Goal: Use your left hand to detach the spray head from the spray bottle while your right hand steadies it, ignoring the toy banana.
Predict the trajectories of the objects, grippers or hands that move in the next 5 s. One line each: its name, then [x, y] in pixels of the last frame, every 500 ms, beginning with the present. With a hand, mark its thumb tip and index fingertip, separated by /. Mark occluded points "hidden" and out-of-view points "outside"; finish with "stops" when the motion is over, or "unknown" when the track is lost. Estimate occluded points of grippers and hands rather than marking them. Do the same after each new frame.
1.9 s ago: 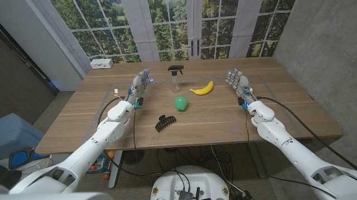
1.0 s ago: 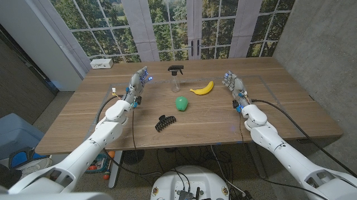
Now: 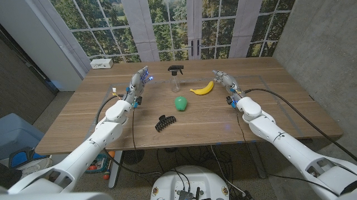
right robot hand: [214, 79]/[213, 71] [209, 79]/[206, 73] [205, 78]/[200, 74] [199, 77]/[195, 75] [195, 77]/[190, 76] [191, 79]/[188, 75] [187, 80]/[185, 74] [182, 81]/[183, 74] [179, 82]/[182, 74] [176, 82]/[179, 75] [173, 82]/[175, 77]

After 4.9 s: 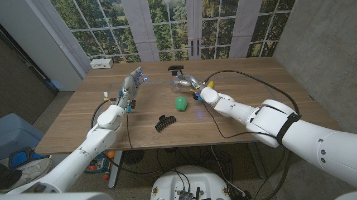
black spray head: [176, 70] [176, 70] [173, 67] [172, 64] [176, 62] [174, 61] [172, 63] [170, 67] stops
clear plastic bottle: [176, 84] [176, 84] [176, 83] [178, 81] [184, 79] stops
left robot hand: [147, 78]/[141, 67] [146, 79]/[139, 67] [146, 78]/[140, 67] [147, 78]/[141, 66] [151, 76]/[146, 64] [153, 73]/[152, 62] [155, 70]/[158, 61] [160, 68]/[161, 61] [167, 64]/[162, 57] [172, 71]/[168, 60] [168, 71]/[170, 61]

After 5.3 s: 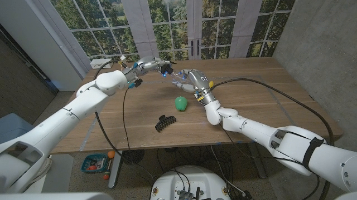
black spray head: [168, 67] [173, 64] [175, 64] [174, 65] [174, 65] [173, 64] [173, 63] [175, 61] [176, 63] [175, 65] [172, 67]
clear plastic bottle: [181, 79] [185, 78] [188, 78] [188, 77] [188, 76] [188, 76] [188, 74] [189, 74] [190, 76] stops
left robot hand: [166, 72]/[170, 62] [171, 70]/[171, 59] [173, 73]/[171, 59] [173, 72]/[169, 63] [173, 70]/[166, 59] [171, 66]/[162, 51] [173, 68]/[166, 58] [175, 70]/[168, 61] [176, 72]/[176, 62] [176, 71]/[178, 56] [177, 71]/[173, 55]
right robot hand: [172, 82]/[180, 73] [177, 81]/[183, 72] [179, 80]/[184, 71] [180, 80]/[185, 70] [180, 79]/[185, 70] [180, 78]/[185, 69] [179, 77]/[184, 68] [180, 77]/[185, 67] [181, 79]/[187, 68] stops

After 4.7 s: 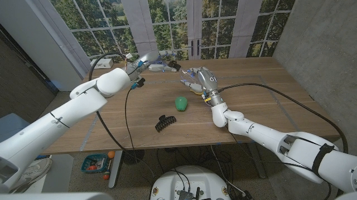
black spray head: [174, 66] [170, 68] [170, 67] [170, 66] [169, 64] [167, 59] [164, 55] [159, 51] [155, 52] [151, 56] [148, 62]
clear plastic bottle: [190, 78] [190, 76] [190, 75] [191, 74] [192, 74] [192, 74] [194, 73] [197, 70] [201, 69] [207, 70] [210, 71]
left robot hand: [176, 70]/[175, 53] [177, 72]/[172, 57] [177, 71]/[173, 58] [177, 69]/[173, 59] [175, 65]/[171, 56] [173, 61]/[168, 52] [170, 58]/[164, 49] [165, 55]/[158, 45] [161, 55]/[155, 46] [156, 58]/[150, 50] [153, 64]/[146, 56]
right robot hand: [181, 81]/[187, 70] [181, 79]/[187, 68] [181, 79]/[187, 68] [181, 78]/[188, 67] [183, 78]/[189, 67] [184, 78]/[190, 68] [186, 76]/[193, 68] [190, 74]/[198, 67] [194, 73]/[203, 68] [199, 73]/[208, 69] [202, 73]/[213, 70]

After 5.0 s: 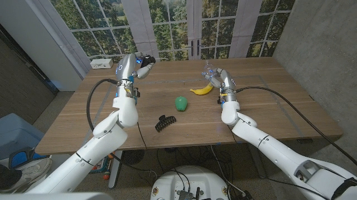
black spray head: [148, 62] [144, 67] [143, 73] [142, 78] [141, 83] [142, 88] [143, 92] [143, 93] [139, 101] [135, 104] [134, 104]
clear plastic bottle: [210, 71] [212, 71] [214, 75] [216, 80] [218, 84] [220, 89] [221, 92] [222, 95] stops
left robot hand: [153, 64]/[146, 56] [150, 69]/[143, 62] [148, 75]/[142, 67] [147, 80]/[141, 72] [147, 85]/[141, 77] [147, 89]/[142, 82] [148, 93]/[144, 85] [147, 96]/[144, 86] [150, 96]/[144, 81] [154, 92]/[143, 75] [156, 87]/[142, 70]
right robot hand: [202, 73]/[213, 70] [205, 74]/[215, 70] [207, 78]/[216, 74] [208, 82]/[217, 78] [210, 86]/[218, 82] [212, 89]/[220, 86] [213, 92]/[221, 89] [214, 95]/[222, 91] [215, 93]/[221, 91] [213, 91]/[221, 89] [210, 88]/[223, 83]

